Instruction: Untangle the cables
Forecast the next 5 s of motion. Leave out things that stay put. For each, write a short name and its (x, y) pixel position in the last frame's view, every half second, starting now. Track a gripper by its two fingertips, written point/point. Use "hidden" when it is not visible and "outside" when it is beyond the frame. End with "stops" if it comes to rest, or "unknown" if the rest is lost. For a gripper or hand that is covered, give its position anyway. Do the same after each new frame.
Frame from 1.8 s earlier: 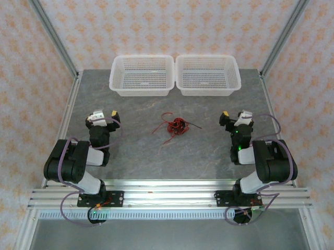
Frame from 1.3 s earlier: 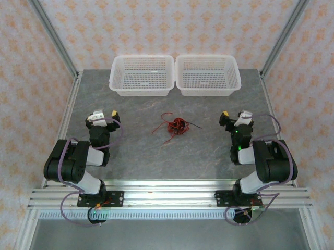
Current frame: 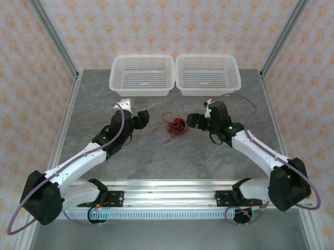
tangle of red and black cables: (176, 127) (175, 127) (174, 127) (174, 130) (175, 134) (175, 143) (174, 145) (173, 143) (172, 140) (172, 136) (170, 134)
robot's left gripper: (131, 112)/(145, 110) (136, 124)/(149, 122) (135, 127)/(147, 125) (136, 129)/(149, 127) (149, 136)/(161, 137) (157, 135)/(168, 139) (159, 136)/(166, 140) (166, 142)/(173, 148) (167, 143)/(172, 148) (169, 142)/(169, 142) (162, 135)/(162, 135)
robot's right gripper: (189, 119)/(203, 121) (178, 123)/(192, 125) (176, 124)/(187, 125) (179, 123)/(180, 123) (180, 132)/(180, 132) (179, 140)/(179, 140) (177, 140)/(177, 140) (174, 138)/(174, 137) (174, 136)/(175, 136) (175, 132)/(175, 132) (180, 126)/(187, 124)

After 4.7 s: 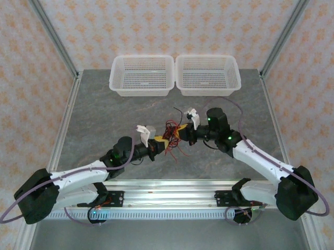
tangle of red and black cables: (172, 135) (169, 133) (166, 132) (164, 131) (163, 132) (167, 135) (176, 137) (178, 128) (179, 126) stops
robot's left gripper: (167, 139)/(168, 140) (161, 135)/(161, 136) (163, 135)/(163, 135) (163, 136)/(163, 137) (164, 138)/(165, 138) (153, 131)/(161, 133) (154, 127)/(164, 129) (162, 129)/(172, 129) (168, 126)/(178, 125) (170, 128)/(178, 126) (175, 128)/(179, 126)
robot's right gripper: (176, 131)/(176, 131) (183, 126)/(191, 125) (167, 128)/(178, 127) (166, 128)/(171, 128) (166, 126)/(166, 126) (170, 123)/(170, 123) (176, 137)/(176, 137) (179, 132)/(179, 132) (179, 131)/(179, 131) stops

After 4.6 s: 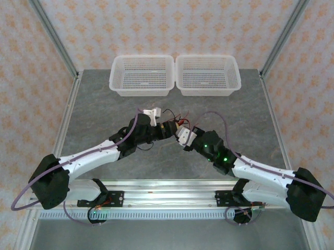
tangle of red and black cables: (178, 123) (178, 124) (177, 125) (175, 128) (169, 133) (167, 133) (167, 131) (171, 126) (167, 132) (163, 139) (160, 142)
robot's left gripper: (170, 128)/(178, 126) (176, 127)/(179, 125) (180, 123)/(181, 123) (171, 122)/(172, 122) (166, 126)/(166, 126) (166, 126)/(166, 126) (163, 125)/(163, 125) (160, 122)/(160, 122) (157, 127)/(157, 127) (154, 136)/(155, 136) (152, 138)/(153, 138)
robot's right gripper: (179, 128)/(179, 128) (180, 129)/(180, 129) (181, 128)/(181, 128) (181, 115)/(191, 109) (175, 129)/(181, 122) (172, 133)/(176, 126) (173, 127)/(173, 127) (181, 126)/(181, 126) (183, 129)/(183, 129) (172, 134)/(179, 131) (166, 139)/(170, 133)

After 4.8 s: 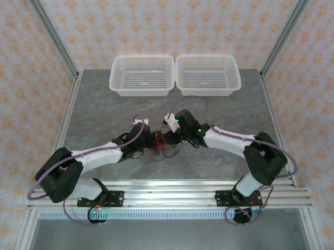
tangle of red and black cables: (160, 143) (159, 142) (158, 141) (158, 139) (162, 132) (162, 130) (161, 129) (160, 129) (161, 132) (160, 136) (162, 139)
robot's left gripper: (154, 137)/(154, 137) (152, 138)/(153, 138) (149, 135)/(151, 135) (152, 124)/(161, 124) (155, 131)/(164, 131) (154, 131)/(162, 129) (155, 125)/(158, 124) (145, 127)/(149, 126) (136, 123)/(144, 121) (153, 128)/(162, 128) (151, 127)/(158, 127)
robot's right gripper: (165, 137)/(170, 132) (163, 143)/(167, 138) (164, 141)/(164, 140) (166, 137)/(167, 136) (169, 132)/(169, 132) (168, 132)/(169, 131) (167, 133)/(168, 132) (167, 134)/(167, 134) (168, 134)/(169, 134) (165, 135)/(166, 135) (166, 136)/(166, 136)

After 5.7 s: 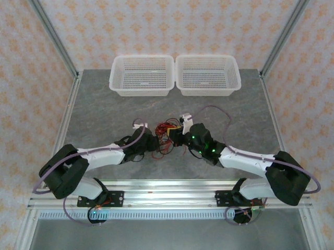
tangle of red and black cables: (166, 134) (168, 135) (168, 134) (169, 133) (169, 131) (170, 129) (175, 128) (178, 125) (181, 133) (188, 139) (187, 140)
robot's left gripper: (150, 142)/(157, 141) (149, 129)/(157, 127) (151, 127)/(158, 125) (158, 125)/(165, 123) (161, 130)/(168, 128) (143, 127)/(151, 124) (129, 126)/(137, 123) (142, 122)/(151, 121) (153, 135)/(163, 135) (157, 139)/(166, 139) (147, 137)/(156, 136)
robot's right gripper: (169, 129)/(170, 129) (172, 127)/(173, 127) (172, 127)/(173, 126) (171, 125)/(172, 125) (173, 121)/(174, 121) (177, 113)/(177, 113) (186, 107)/(187, 107) (189, 89)/(189, 89) (196, 112)/(197, 112) (213, 134)/(216, 137) (217, 117)/(229, 124)

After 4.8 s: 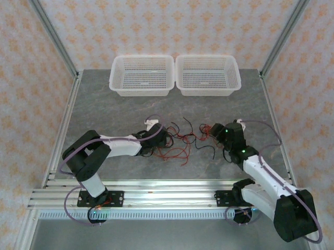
tangle of red and black cables: (188, 140) (187, 140) (187, 140) (186, 139) (186, 138) (185, 137) (174, 136) (166, 133) (162, 131) (161, 132) (162, 135)
robot's left gripper: (153, 137)/(162, 137) (139, 136)/(148, 135) (132, 134)/(141, 132) (130, 135)/(140, 132) (137, 135)/(148, 134) (153, 135)/(163, 134) (131, 133)/(141, 130) (126, 128)/(136, 125) (142, 113)/(154, 111) (151, 116)/(163, 118) (156, 116)/(166, 122)
robot's right gripper: (216, 127)/(226, 135) (211, 119)/(224, 122) (204, 138)/(210, 139) (192, 124)/(192, 124) (195, 113)/(195, 113) (213, 117)/(222, 120) (210, 130)/(217, 132) (197, 131)/(197, 131) (186, 120)/(186, 120) (178, 125)/(178, 125) (175, 126)/(175, 126)

